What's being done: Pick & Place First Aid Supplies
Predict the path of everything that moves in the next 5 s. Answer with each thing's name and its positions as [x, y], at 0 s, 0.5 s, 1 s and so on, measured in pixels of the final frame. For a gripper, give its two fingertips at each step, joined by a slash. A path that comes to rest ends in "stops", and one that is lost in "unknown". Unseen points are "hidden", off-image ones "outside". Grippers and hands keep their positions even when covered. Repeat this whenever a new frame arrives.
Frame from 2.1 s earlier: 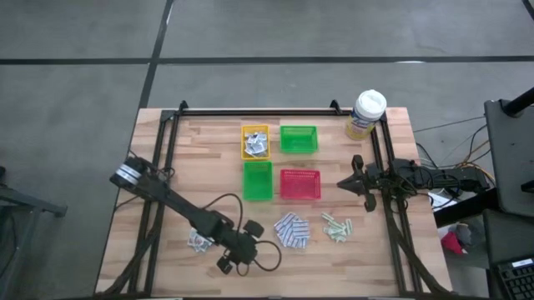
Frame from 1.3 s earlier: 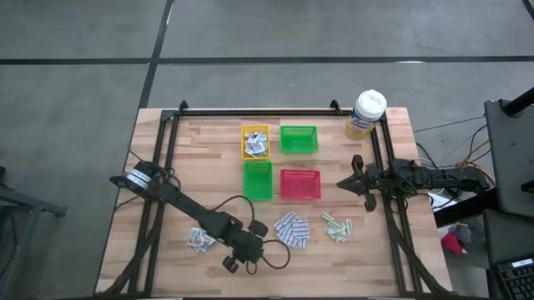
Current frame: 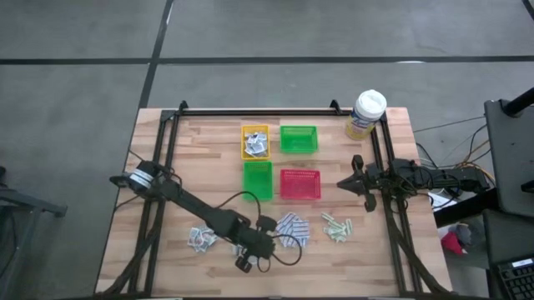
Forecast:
square white wipe packet: [251, 257] [249, 258] hidden hidden hidden hidden [259, 255] stops
robot's left gripper: [269, 252]/[269, 252] [248, 260]/[248, 260] [253, 262]/[253, 262] [264, 257]/[264, 257] [250, 258]/[250, 258] [257, 258]/[257, 258] [262, 251]/[262, 251] [260, 247]/[260, 247] [259, 244]/[259, 244] [263, 238]/[261, 247] [256, 236]/[253, 246]

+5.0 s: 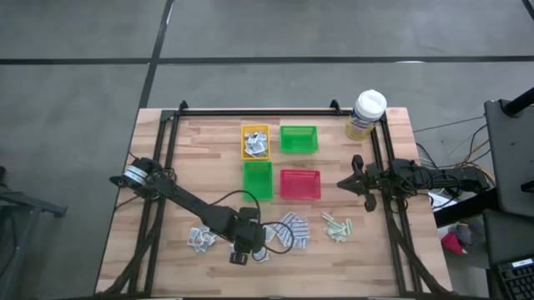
robot's left gripper: [256, 236]/[253, 246] [255, 239]/[252, 249] [258, 242]/[255, 252] [257, 242]/[254, 252] [256, 245]/[255, 249] [254, 245]/[254, 246] [248, 246]/[248, 246] [247, 221]/[247, 221] [259, 181]/[259, 181] [261, 145]/[261, 145] [259, 133]/[259, 133]

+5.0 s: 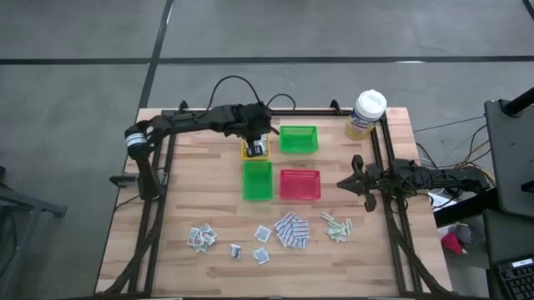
robot's left gripper: [259, 133]/[259, 133] [258, 138]/[258, 138] [257, 140]/[258, 140] [257, 133]/[258, 140] [250, 148]/[252, 154] [249, 155]/[251, 162] [250, 157]/[251, 164] [249, 153]/[251, 159] [245, 155]/[247, 162] [248, 189]/[250, 196] [249, 218]/[252, 226]

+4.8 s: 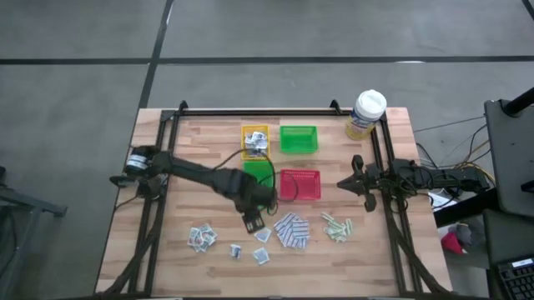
robot's left gripper: [252, 208]/[254, 216] [241, 232]/[243, 240] [231, 248]/[233, 257] [231, 248]/[233, 257] [230, 248]/[234, 255] [230, 250]/[235, 256] [230, 251]/[235, 257] [231, 252]/[233, 255] [232, 254]/[232, 254] [238, 259]/[238, 259] [262, 224]/[262, 224]

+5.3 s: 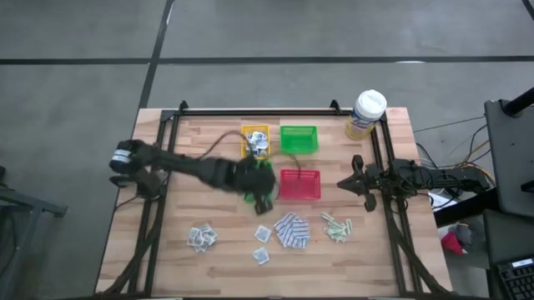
robot's left gripper: [269, 183]/[269, 183] [256, 140]/[256, 140] [247, 136]/[247, 136] [248, 140]/[248, 140] [250, 142]/[250, 142] [248, 138]/[252, 142] [248, 138]/[252, 143] [249, 136]/[255, 145] [250, 140]/[256, 150] [251, 138]/[257, 148] [256, 132]/[261, 143]

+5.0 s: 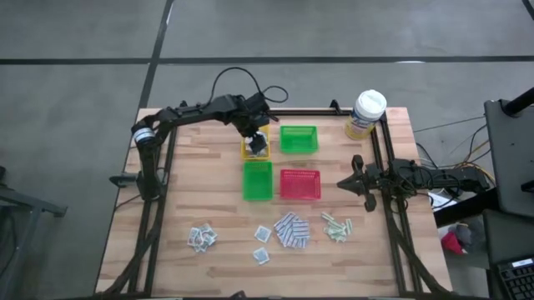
robot's left gripper: [256, 132]/[261, 143] [257, 142]/[262, 151] [257, 140]/[262, 150] [257, 156]/[263, 167] [258, 195]/[265, 207] [262, 213]/[265, 228] [259, 223]/[256, 239] [271, 220]/[267, 235] [271, 218]/[270, 233] [269, 214]/[269, 229] [265, 217]/[265, 227]

